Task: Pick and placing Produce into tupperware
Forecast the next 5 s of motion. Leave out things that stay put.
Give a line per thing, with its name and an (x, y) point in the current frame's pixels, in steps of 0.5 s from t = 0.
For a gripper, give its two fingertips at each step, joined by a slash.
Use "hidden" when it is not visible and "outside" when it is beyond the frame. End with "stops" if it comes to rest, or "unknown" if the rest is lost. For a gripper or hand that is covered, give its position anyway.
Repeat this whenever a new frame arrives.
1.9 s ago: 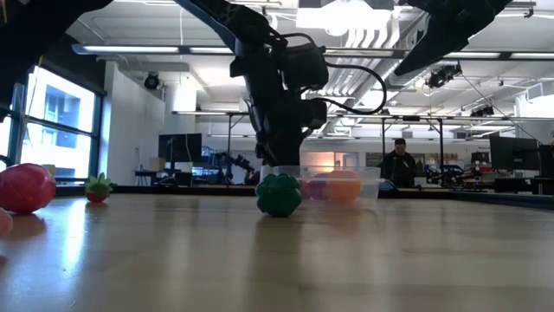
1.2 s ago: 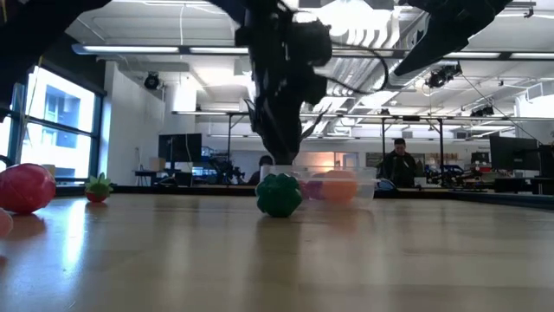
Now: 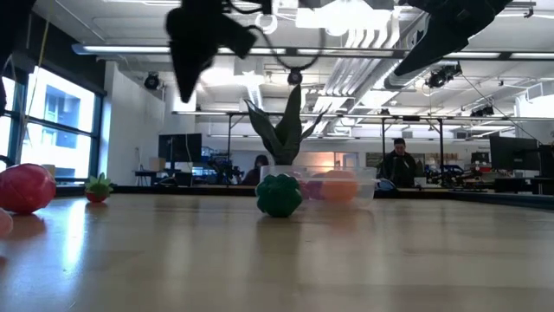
robot's left gripper: (188, 104)/(188, 104) (130, 116)/(146, 115) (106, 139)/(108, 140) (93, 161)/(100, 161) (95, 176)/(110, 173) (93, 184)/(117, 183) (87, 196)/(111, 197) (93, 197)/(116, 198) (96, 197)/(112, 197) (96, 197)/(111, 197) (83, 196)/(109, 196)

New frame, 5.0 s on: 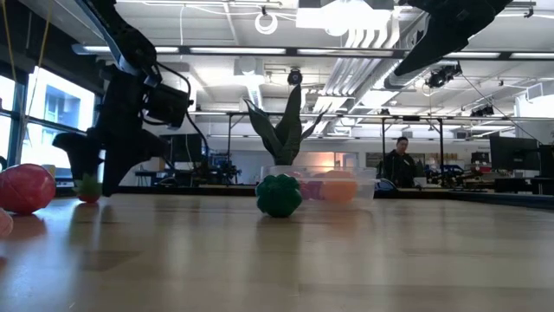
toy strawberry: (88, 189) (87, 189) (85, 189) (85, 189) (88, 189) (89, 189) (130, 180) (229, 119) (251, 138) (272, 157) (286, 172)
robot's left gripper: (83, 196)/(109, 196) (81, 195)/(108, 196) (73, 202)/(98, 204) (73, 204)/(97, 207) (86, 203)/(105, 205) (90, 203)/(104, 204) (130, 194)/(142, 192) (235, 133)/(243, 125) (301, 103)/(306, 95) (301, 154)/(306, 151) (295, 173)/(300, 172)

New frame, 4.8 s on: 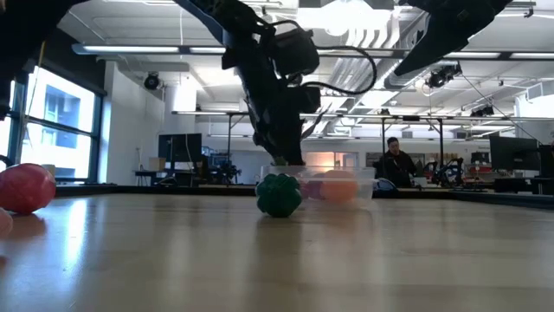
toy strawberry: (285, 168) (287, 177) (290, 185) (292, 188) (293, 189) (293, 189) (293, 189) (293, 189) hidden hidden hidden
green bell pepper: (279, 195) (279, 195) (279, 195) (279, 195) (279, 195) (279, 195) (279, 195) (279, 195) (281, 195) (285, 195) (290, 195)
robot's left gripper: (296, 170)/(301, 169) (292, 176)/(297, 175) (290, 178)/(295, 178) (289, 177)/(297, 176) (277, 129)/(283, 119) (239, 116)/(232, 104) (226, 146)/(209, 154) (258, 148)/(233, 155) (306, 141)/(270, 152) (303, 177)/(264, 188) (311, 186)/(270, 198)

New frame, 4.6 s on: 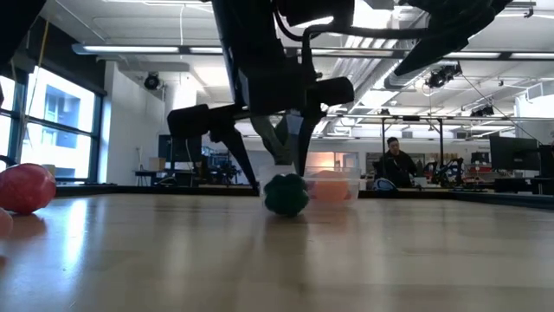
green bell pepper: (286, 195) (291, 195) (296, 195) (301, 195) (303, 194) (305, 193) (315, 186) (327, 178) (338, 170) (333, 192) (360, 198)
robot's left gripper: (303, 179)/(264, 190) (309, 192)/(267, 202) (321, 192)/(280, 204) (328, 199)/(289, 214) (330, 199)/(292, 215) (328, 201)/(295, 215) (332, 202)/(299, 217) (335, 200)/(303, 216) (365, 170)/(344, 187) (358, 169)/(346, 180) (346, 171)/(335, 183)

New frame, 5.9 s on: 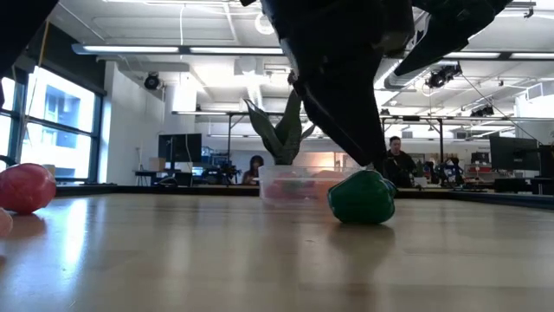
green bell pepper: (361, 198) (358, 198) (358, 198) (358, 198) (354, 198) (350, 198) (345, 181) (326, 135) (303, 120) (291, 137) (290, 159)
robot's left gripper: (370, 166)/(384, 165) (374, 193)/(388, 197) (364, 215)/(377, 225) (350, 217)/(384, 217) (347, 217)/(382, 215) (350, 217)/(377, 216) (354, 218)/(375, 215) (347, 149)/(362, 141) (301, 133)/(309, 136) (300, 143)/(305, 142) (294, 169)/(299, 169)

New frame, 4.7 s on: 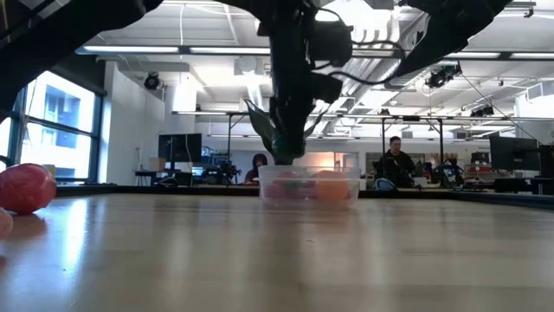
green bell pepper: (288, 144) (292, 170) (290, 179) (291, 181) (295, 184) stops
robot's left gripper: (292, 152)/(297, 152) (294, 175)/(299, 176) (292, 179)/(298, 180) (285, 179)/(290, 181) (281, 177)/(288, 179) (273, 141)/(282, 136) (262, 108)/(276, 101) (204, 95)/(212, 90) (113, 89)/(124, 80) (71, 102)/(83, 93) (77, 116)/(70, 110)

